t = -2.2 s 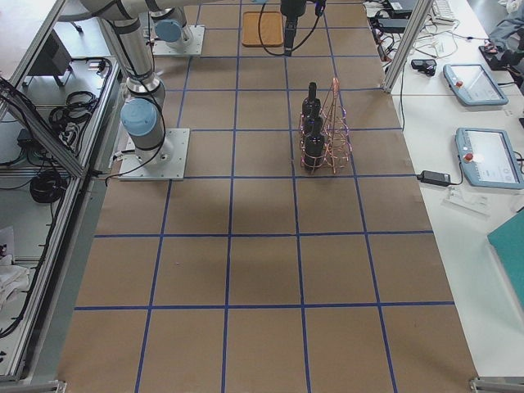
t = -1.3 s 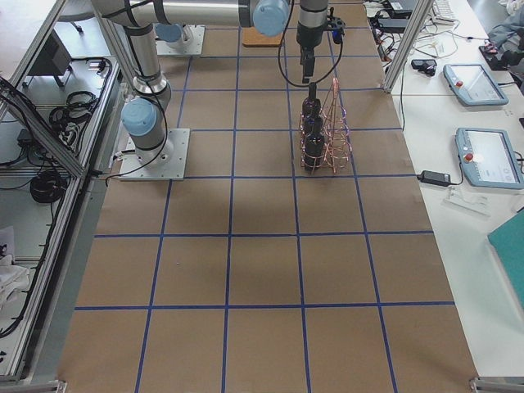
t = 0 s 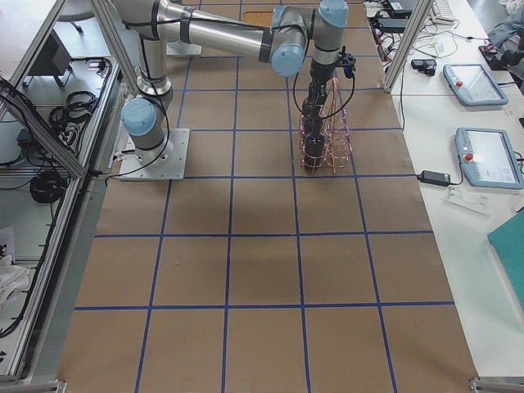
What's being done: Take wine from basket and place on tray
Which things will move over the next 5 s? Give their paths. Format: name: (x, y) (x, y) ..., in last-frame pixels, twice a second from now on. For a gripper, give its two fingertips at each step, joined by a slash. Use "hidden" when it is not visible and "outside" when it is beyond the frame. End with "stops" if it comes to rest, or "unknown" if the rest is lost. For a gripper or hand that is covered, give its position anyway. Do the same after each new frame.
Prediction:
dark wine bottle: (313, 129) (316, 118) (304, 100) (290, 82) (276, 64) (268, 57) (265, 58) stops
robot's left gripper: outside outside outside outside outside outside outside outside outside outside (266, 3)/(263, 13)
robot's right gripper: (316, 102)/(317, 110) (318, 95)/(319, 101) (311, 57)/(311, 64) (278, 50)/(277, 55) (276, 33)/(273, 37) (271, 28)/(267, 32) (268, 29)/(264, 33) (273, 22)/(264, 33) (286, 24)/(282, 37) (280, 37)/(281, 52) (276, 42)/(277, 56)

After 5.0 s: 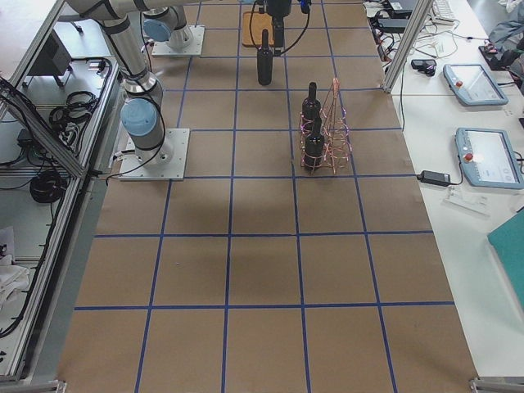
dark wine bottle: (264, 61) (264, 61) (264, 61) (264, 61) (264, 61) (268, 55) (272, 46) (271, 28) (269, 12) stops
robot's left gripper: (266, 5)/(263, 15) (267, 22)/(263, 33) (268, 32)/(264, 43) (266, 37)/(263, 46) (265, 41)/(263, 46) (266, 40)/(264, 43) (273, 24)/(271, 28) (276, 3)/(274, 7) outside stops

